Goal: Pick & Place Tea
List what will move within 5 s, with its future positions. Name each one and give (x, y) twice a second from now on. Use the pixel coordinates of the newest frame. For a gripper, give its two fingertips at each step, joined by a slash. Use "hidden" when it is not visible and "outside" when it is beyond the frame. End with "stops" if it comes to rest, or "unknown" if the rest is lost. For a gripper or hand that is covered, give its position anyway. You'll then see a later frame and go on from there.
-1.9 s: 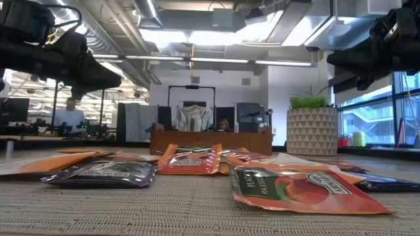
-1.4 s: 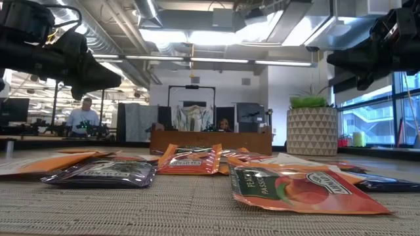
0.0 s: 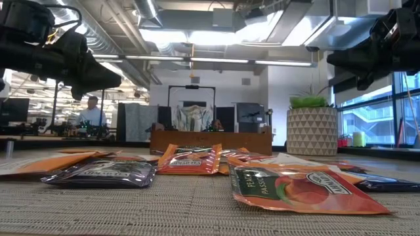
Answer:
robot's left gripper: (119, 85)/(120, 80) (119, 85)/(120, 80) (119, 85)/(120, 80) (119, 85)/(120, 80) (120, 83)/(121, 76) (160, 15)/(160, 13) (281, 30)/(281, 30) (343, 114)/(343, 114) (321, 154)/(321, 154) (321, 151)/(321, 151) (329, 171)/(329, 171)
robot's right gripper: (327, 60)/(326, 61) (327, 60)/(326, 61) (327, 59)/(326, 61) (328, 53)/(326, 63) (333, 19)/(328, 40) (316, 41)/(319, 60) (333, 74)/(338, 90) (336, 90)/(343, 103) (332, 113)/(341, 122) (334, 134)/(343, 141) (337, 145)/(345, 151)

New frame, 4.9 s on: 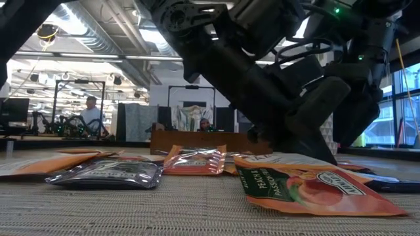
orange peach tea packet: (341, 166) (339, 165) (340, 164) (340, 162) (334, 155) (329, 147) (335, 155) (335, 155) (332, 150) (327, 144) (322, 139)
robot's left gripper: (329, 170)/(329, 170) (330, 163)/(330, 163) (330, 153)/(330, 153) (317, 168)/(317, 168) (313, 172)/(313, 172) (312, 175)/(312, 175) (312, 175)/(312, 175) (312, 175)/(312, 175) (312, 175)/(312, 175) (311, 172)/(311, 172) (307, 124)/(307, 124)
robot's right gripper: (337, 142)/(345, 148) (339, 146)/(347, 152) (340, 146)/(348, 152) (337, 157)/(346, 165) (327, 146)/(336, 160) (321, 128)/(329, 143) (318, 139)/(324, 150) (324, 145)/(330, 158) (322, 148)/(325, 152) (324, 149)/(325, 150) (322, 132)/(322, 132)

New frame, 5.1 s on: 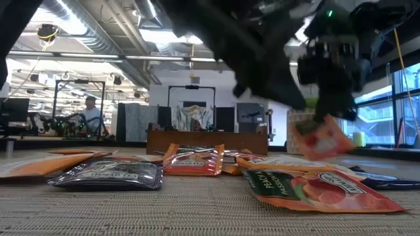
orange peach tea packet: (322, 138) (273, 112) (242, 107) (240, 123) (240, 131) (240, 134) (240, 134) (240, 133) (240, 128) (240, 121) (241, 113)
robot's left gripper: (303, 104)/(303, 104) outside outside outside outside outside (200, 15)/(200, 15) (203, 25)/(203, 25) stops
robot's right gripper: (314, 117)/(314, 117) (262, 58)/(262, 58) (244, 101)/(244, 101) (243, 116)/(243, 116) (243, 116)/(244, 117) (248, 101)/(249, 102) (247, 105)/(248, 108) (240, 101)/(245, 107) (238, 115)/(241, 122) (238, 121)/(239, 123) (238, 102)/(238, 102)

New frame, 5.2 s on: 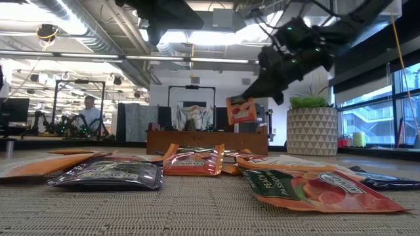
orange peach tea packet: (241, 110) (243, 109) (243, 111) (242, 121) (241, 125) (240, 132) (240, 132) (240, 132) (240, 132) (240, 132) (238, 123)
robot's right gripper: (243, 98)/(243, 98) (247, 98)/(247, 98) (247, 101)/(247, 101) (245, 110)/(245, 110) (246, 110)/(246, 110) (241, 104)/(242, 106) (233, 98)/(233, 100) (219, 106)/(221, 112) (224, 114)/(224, 118) (229, 120)/(228, 122) (231, 127)/(230, 129)

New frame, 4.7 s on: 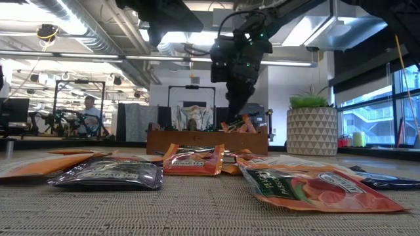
orange peach tea packet: (240, 132) (237, 118) (234, 104) (233, 106) (240, 121) (239, 124) (239, 132) (238, 140) stops
robot's left gripper: (202, 29)/(202, 28) (202, 29)/(202, 29) (202, 29)/(202, 29) (201, 30)/(201, 30) (201, 31)/(201, 31) (201, 31)/(201, 31) (201, 30)/(201, 30) (201, 30)/(201, 30) (221, 59)/(221, 59) (259, 108)/(259, 107) (253, 145)/(253, 145)
robot's right gripper: (229, 120)/(229, 123) (230, 127)/(229, 128) (223, 97)/(223, 97) (227, 101)/(227, 101) (233, 115)/(233, 115) (233, 115)/(233, 116) (234, 117)/(235, 119) (232, 82)/(232, 87) (255, 62)/(250, 71) (252, 83)/(249, 91) (249, 89)/(248, 101)

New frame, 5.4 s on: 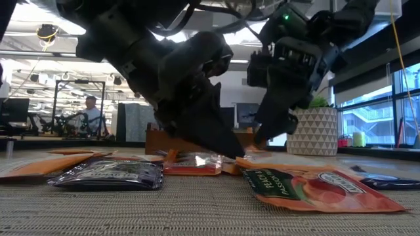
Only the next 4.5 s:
orange peach tea packet: (245, 155) (242, 154) (239, 153) (239, 153) (238, 153) (235, 121) (233, 89) (239, 105) (239, 118) (238, 127)
robot's left gripper: (242, 156)/(242, 156) (236, 161)/(236, 161) (234, 163)/(234, 163) (234, 163)/(234, 163) (234, 163)/(234, 163) (240, 127)/(241, 127) (233, 62)/(233, 62) (221, 63)/(221, 63) (222, 65)/(222, 65) (221, 67)/(221, 67)
robot's right gripper: (255, 122)/(256, 143) (245, 127)/(254, 153) (245, 132)/(253, 154) (248, 141)/(250, 147) (248, 145)/(248, 146) (244, 128)/(244, 128) (237, 70)/(237, 70) (243, 96)/(243, 96) (244, 106)/(244, 106) (241, 111)/(241, 112)

